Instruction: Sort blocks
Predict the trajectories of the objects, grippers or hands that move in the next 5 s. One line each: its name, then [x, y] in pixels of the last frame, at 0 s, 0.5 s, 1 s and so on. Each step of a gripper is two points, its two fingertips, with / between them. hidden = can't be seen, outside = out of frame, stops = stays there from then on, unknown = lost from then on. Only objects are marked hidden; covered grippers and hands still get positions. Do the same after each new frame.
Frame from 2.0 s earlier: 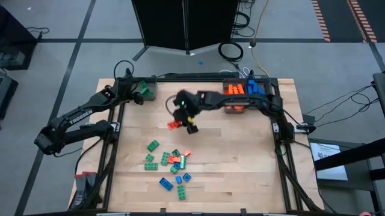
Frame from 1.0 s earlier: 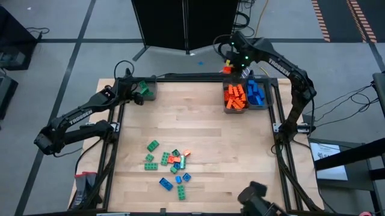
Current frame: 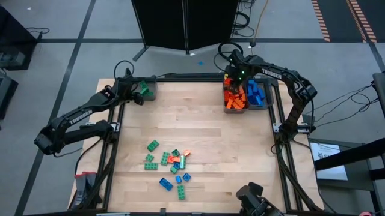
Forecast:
small orange brick: [187, 153] [187, 153] [187, 153] [187, 153] [187, 153] [187, 152] [186, 151] [188, 142] [203, 105] [226, 88] [226, 91]
robot's right gripper: [230, 85]/[232, 82] [231, 90]/[233, 85] [219, 97]/[218, 92] [195, 135]/[192, 130] [188, 154]/[182, 147] [186, 157]/[180, 147] [187, 157]/[182, 149] [187, 150]/[186, 147] [201, 104]/[201, 101] [227, 95]/[228, 92] [229, 104]/[231, 99]

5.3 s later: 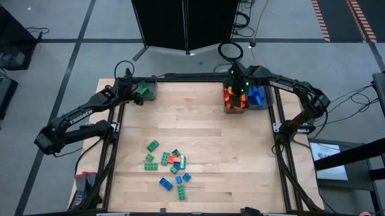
long green brick: [183, 162] [183, 162] [183, 162] [183, 162] [183, 162] [183, 162] [185, 162] [185, 161] [179, 142] [168, 98] [162, 80]
small orange brick: [177, 160] [177, 160] [177, 160] [177, 160] [177, 160] [177, 161] [177, 161] [177, 159] [177, 151] stops
small blue brick: [177, 166] [177, 166] [177, 166] [177, 166] [176, 167] [176, 168] [176, 173] stops
robot's left gripper: [130, 92]/[139, 94] [130, 92]/[139, 94] [130, 92]/[139, 94] [130, 92]/[139, 94] [130, 92]/[139, 94] [130, 92]/[139, 95] [130, 91]/[139, 94] [130, 91]/[139, 94] [130, 91]/[139, 94] [130, 91]/[139, 94] [156, 85]/[159, 90]
robot's right gripper: [228, 101]/[230, 93] [201, 117]/[197, 108] [190, 143]/[184, 136] [187, 158]/[180, 153] [183, 161]/[176, 155] [185, 163]/[178, 158] [189, 162]/[186, 160] [189, 161]/[187, 160] [183, 142]/[182, 140] [170, 103]/[171, 100] [164, 86]/[164, 83]

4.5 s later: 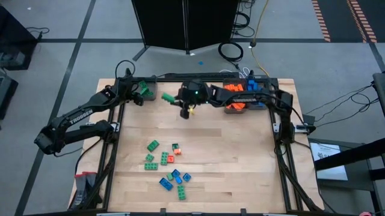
long green brick: [168, 98] [162, 80] [160, 79] [158, 79] [156, 78] [156, 79] [156, 78] [154, 75] [143, 80] [149, 86] [151, 86]
robot's left gripper: [130, 91]/[139, 94] [156, 85]/[159, 90] [154, 73]/[153, 82] [155, 73]/[154, 81] [153, 73]/[152, 81] [155, 79]/[154, 83] [155, 80]/[154, 82] [153, 72]/[155, 74] [141, 80]/[145, 81] [141, 83]/[151, 86] [152, 107]/[159, 114]
robot's right gripper: [170, 103]/[171, 100] [164, 86]/[164, 83] [162, 74]/[163, 71] [161, 76]/[161, 74] [159, 83]/[159, 80] [159, 85]/[159, 82] [159, 87]/[159, 80] [175, 73]/[177, 64] [181, 74]/[182, 67] [182, 81]/[183, 73] [193, 88]/[193, 79]

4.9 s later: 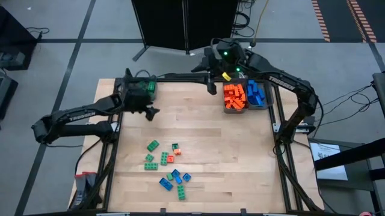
small green brick: [175, 146] [175, 146] hidden hidden hidden hidden [192, 148] hidden hidden hidden hidden
robot's right gripper: [191, 81]/[191, 73] [178, 134]/[175, 127] [169, 145]/[167, 138] [174, 150]/[173, 143] [181, 149]/[180, 142] [189, 144]/[187, 137] [191, 148]/[190, 141] [194, 151]/[193, 144] [189, 145]/[189, 138] [188, 149]/[186, 142] [189, 149]/[186, 141]

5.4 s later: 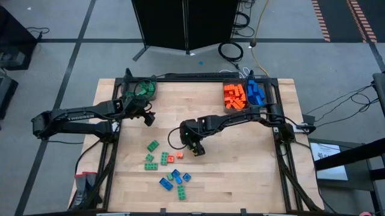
robot's left gripper: [148, 106]/[155, 113] [148, 105]/[155, 112] [150, 103]/[158, 110] [167, 97]/[170, 101] [167, 90]/[163, 94] [169, 95]/[164, 99] [167, 93]/[161, 98] [169, 94]/[162, 99] [168, 96]/[162, 101] stops
robot's right gripper: [190, 149]/[187, 137] [190, 149]/[188, 140] [188, 142]/[187, 138] [180, 104]/[181, 99] [173, 92]/[174, 86] [169, 97]/[170, 91] [167, 98]/[168, 92] [165, 101]/[165, 95] stops

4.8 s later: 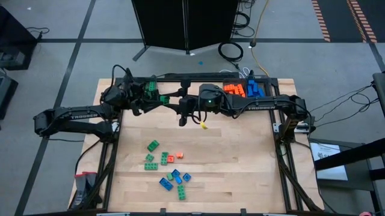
small green brick: [164, 100] [164, 100] [164, 98] [148, 85] hidden hidden [143, 86] stops
small orange brick: [179, 155] [179, 155] [179, 155] [179, 155] [179, 155] [179, 155] [179, 155] hidden hidden hidden [195, 155]
robot's left gripper: [169, 98]/[163, 102] [167, 100]/[164, 101] [167, 97]/[164, 99] [147, 84]/[151, 84] [138, 85]/[144, 85] [143, 88]/[153, 89] [152, 112]/[159, 117] stops
robot's right gripper: [162, 102]/[163, 96] [162, 102]/[163, 96] [169, 96]/[173, 79] [185, 91]/[189, 76] [187, 91]/[191, 77] [186, 104]/[187, 89] [179, 138]/[175, 126] [172, 156]/[169, 145] [174, 156]/[174, 146] [181, 157]/[181, 146] [186, 157]/[186, 147]

